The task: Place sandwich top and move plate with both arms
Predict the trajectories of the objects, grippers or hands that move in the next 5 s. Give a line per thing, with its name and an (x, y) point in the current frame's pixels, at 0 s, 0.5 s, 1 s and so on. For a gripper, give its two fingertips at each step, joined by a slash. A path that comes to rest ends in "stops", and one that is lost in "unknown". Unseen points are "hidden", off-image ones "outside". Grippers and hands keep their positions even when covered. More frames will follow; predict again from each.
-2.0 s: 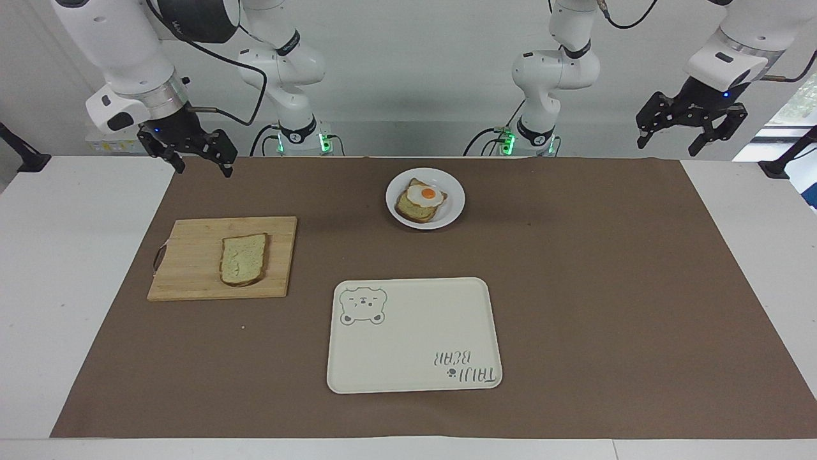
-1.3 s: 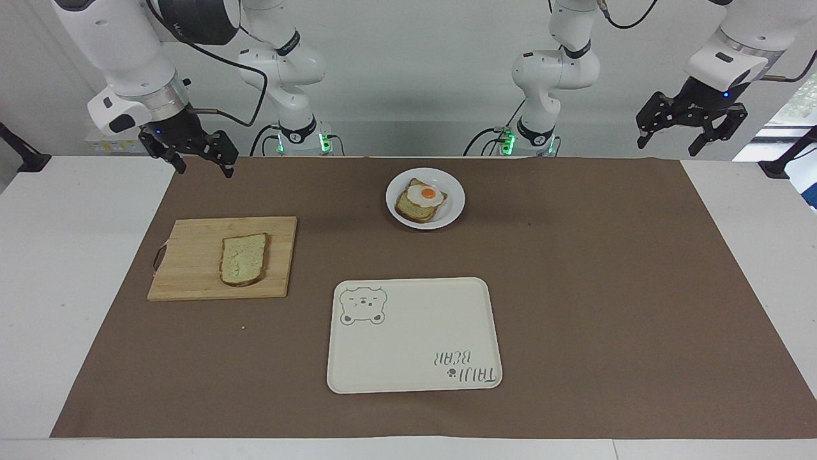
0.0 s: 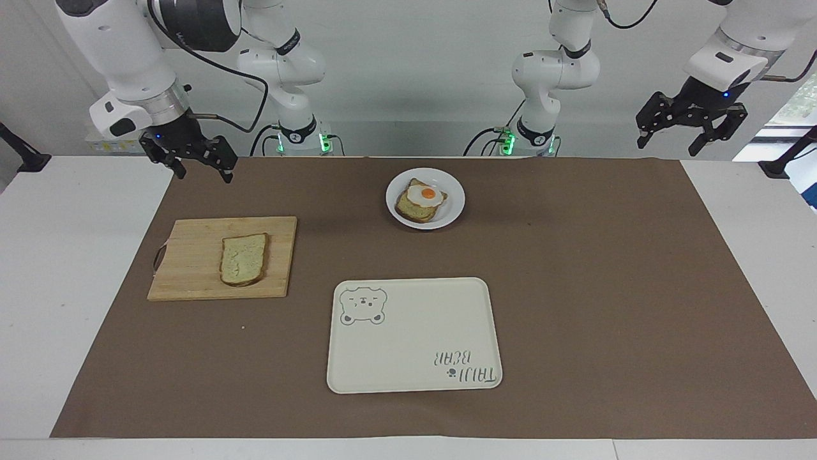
plain bread slice: (244, 259) (244, 259) (244, 259) (244, 259) (244, 259) (244, 259) (243, 259) (234, 248) (255, 237) (314, 230) (382, 217)
robot's right gripper: (184, 176)/(228, 180) (181, 185)/(224, 189) (193, 210)/(233, 212) (189, 232)/(227, 231) (203, 247)/(228, 246) (212, 257)/(231, 256) (223, 257)/(228, 257) (214, 241)/(216, 241) (235, 229)/(237, 228) (293, 226)/(295, 225) (361, 212)/(363, 211)

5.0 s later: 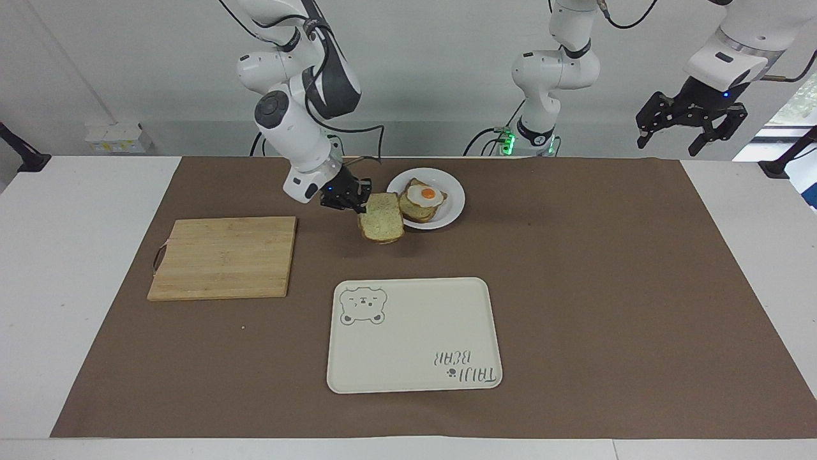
plain bread slice: (382, 217) (416, 196) (424, 199) (421, 199) (421, 199) (421, 199) (421, 199) (421, 199) (421, 199) (420, 200) (421, 207)
robot's left gripper: (643, 145)/(691, 151) (643, 145)/(691, 151) (643, 145)/(691, 151) (643, 144)/(691, 151) (634, 141)/(680, 149) (593, 159)/(631, 171) (523, 197)/(552, 210) (469, 203)/(495, 216) (453, 200)/(476, 213) (446, 203)/(459, 209) (452, 207)/(455, 209)
robot's right gripper: (360, 212)/(362, 212) (398, 191)/(400, 190) (406, 193)/(408, 193) (402, 194)/(419, 192) (367, 195)/(401, 191) (296, 196)/(336, 194) (184, 196)/(228, 194) (175, 179)/(219, 180) (168, 165)/(213, 166) (172, 156)/(217, 157) (172, 157)/(218, 157)

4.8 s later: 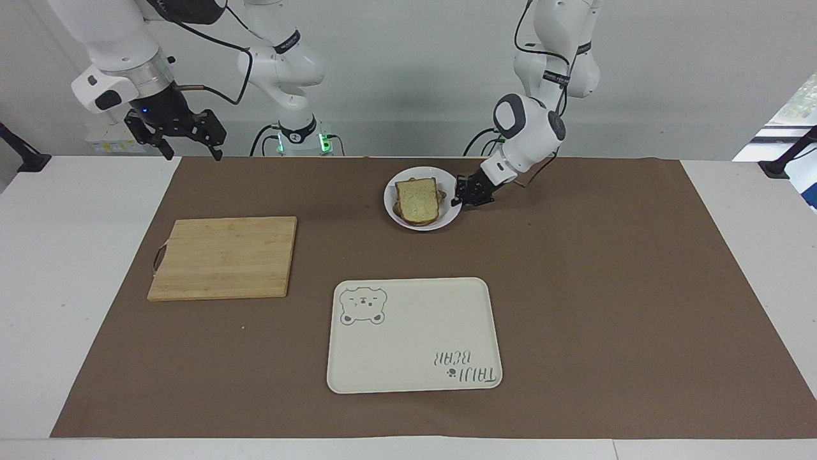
plain bread slice: (417, 201) (426, 215) (435, 233) (437, 270) (422, 304) (406, 317) stops
white round plate: (423, 198) (433, 211) (444, 227) (446, 264) (432, 297) (417, 310) (408, 312) stops
toast with fried egg: (419, 201) (428, 214) (439, 231) (440, 268) (426, 300) (411, 313) (401, 315) stops
robot's left gripper: (451, 206)/(454, 208) (458, 212)/(461, 213) (480, 230)/(481, 231) (488, 264)/(489, 265) (476, 303)/(477, 303) (456, 318)/(457, 319) (442, 317)/(448, 320) (444, 314)/(470, 328) (501, 316)/(532, 331) (572, 284)/(613, 299) (625, 225)/(676, 238)

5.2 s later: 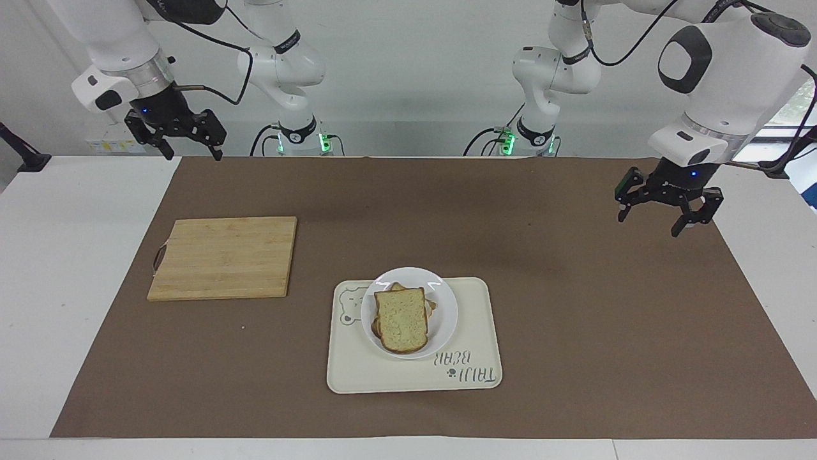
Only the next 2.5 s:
robot's left gripper: (624, 219)/(673, 233) (628, 199)/(674, 210) (659, 157)/(706, 165) (643, 143)/(692, 149) stops

